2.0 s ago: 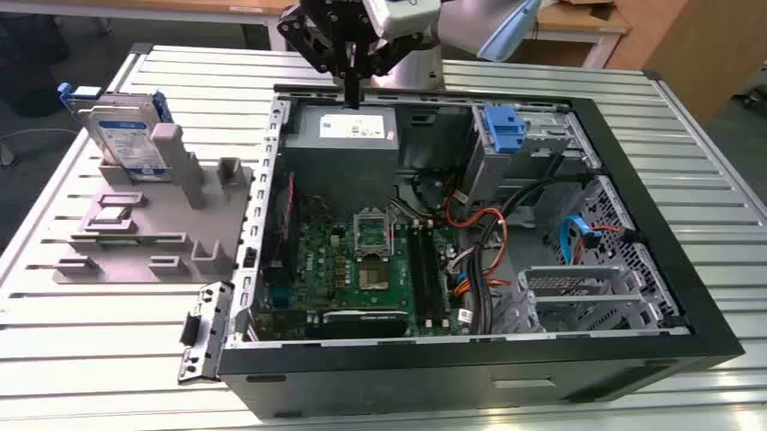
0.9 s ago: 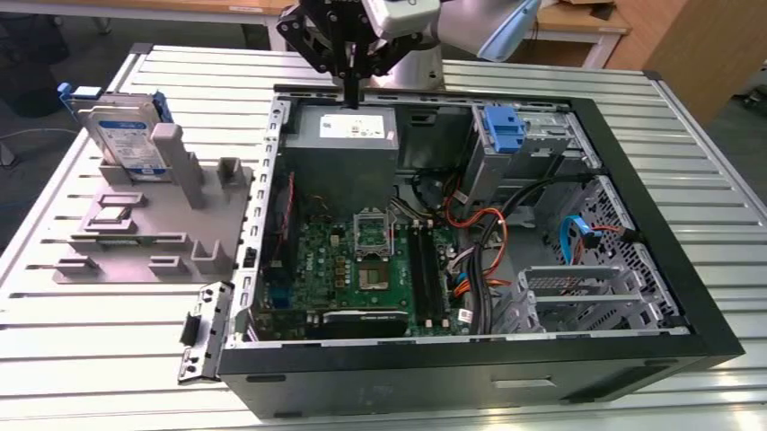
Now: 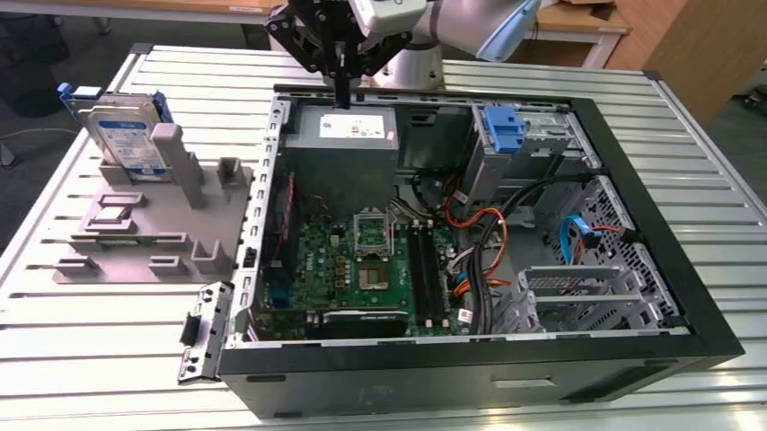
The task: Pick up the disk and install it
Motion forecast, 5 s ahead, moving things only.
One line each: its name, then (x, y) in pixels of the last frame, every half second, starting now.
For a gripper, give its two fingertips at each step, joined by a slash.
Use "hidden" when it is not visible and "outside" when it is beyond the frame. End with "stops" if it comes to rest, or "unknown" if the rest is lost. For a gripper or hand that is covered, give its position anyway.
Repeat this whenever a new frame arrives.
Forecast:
gripper: (345, 104)/(345, 104) (339, 104)/(338, 104) (331, 104)/(330, 104) (323, 104)/(323, 104) (313, 104)/(312, 104) (305, 104)/(304, 104) (296, 105)/(296, 105) (285, 105)/(285, 105) (274, 105)/(274, 105) (263, 105)/(263, 105) (255, 105)/(255, 105)

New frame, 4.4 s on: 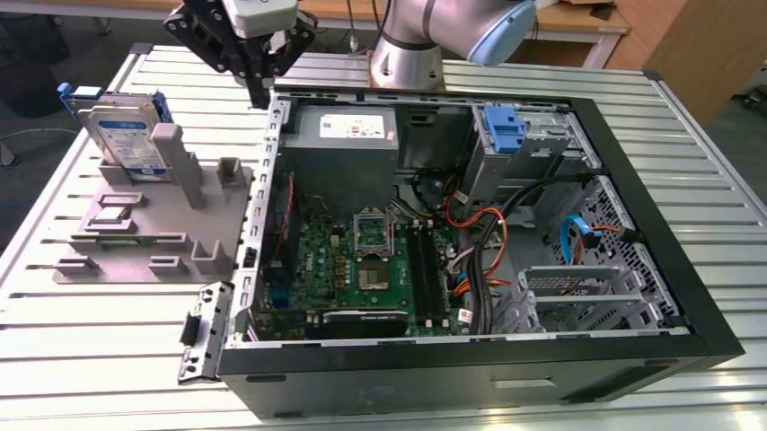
gripper: (265, 105)/(265, 105) (256, 105)/(255, 105) (255, 105)/(255, 105) (253, 105)/(252, 105) (252, 105)/(252, 105) (245, 105)/(245, 105) (232, 105)/(232, 105) (224, 105)/(223, 105) (223, 105)/(223, 105) (216, 106)/(216, 106) (207, 106)/(207, 106)

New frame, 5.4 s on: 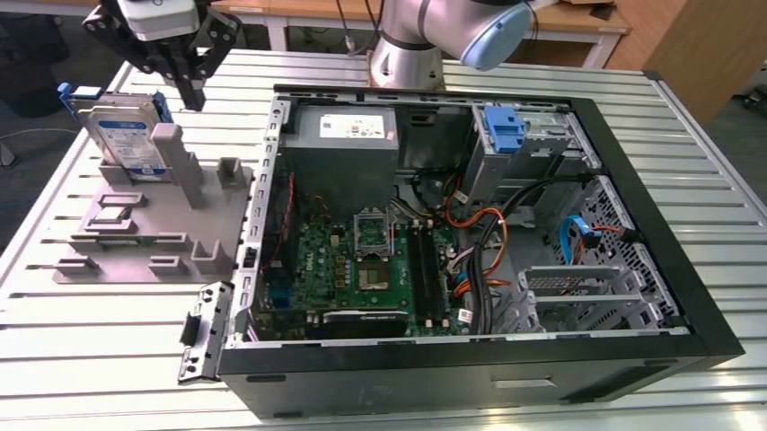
gripper: (199, 106)/(199, 106) (191, 106)/(190, 106) (182, 107)/(182, 107) (174, 107)/(174, 107) (171, 107)/(171, 107) (171, 108)/(171, 108) (172, 110)/(172, 110) (172, 110)/(172, 110) (169, 111)/(168, 111) (163, 113)/(163, 113) (157, 114)/(157, 114)

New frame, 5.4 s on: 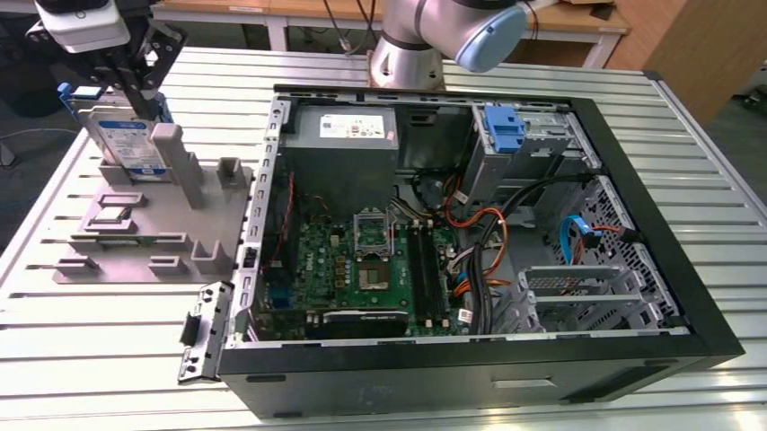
gripper: (153, 115)/(152, 115) (147, 117)/(147, 117) (142, 118)/(142, 118) (138, 119)/(137, 119) (133, 121)/(132, 121) (128, 122)/(128, 122) (125, 124)/(125, 124) (124, 124)/(124, 124) (124, 124)/(124, 124) (124, 124)/(124, 124) (117, 125)/(117, 125)

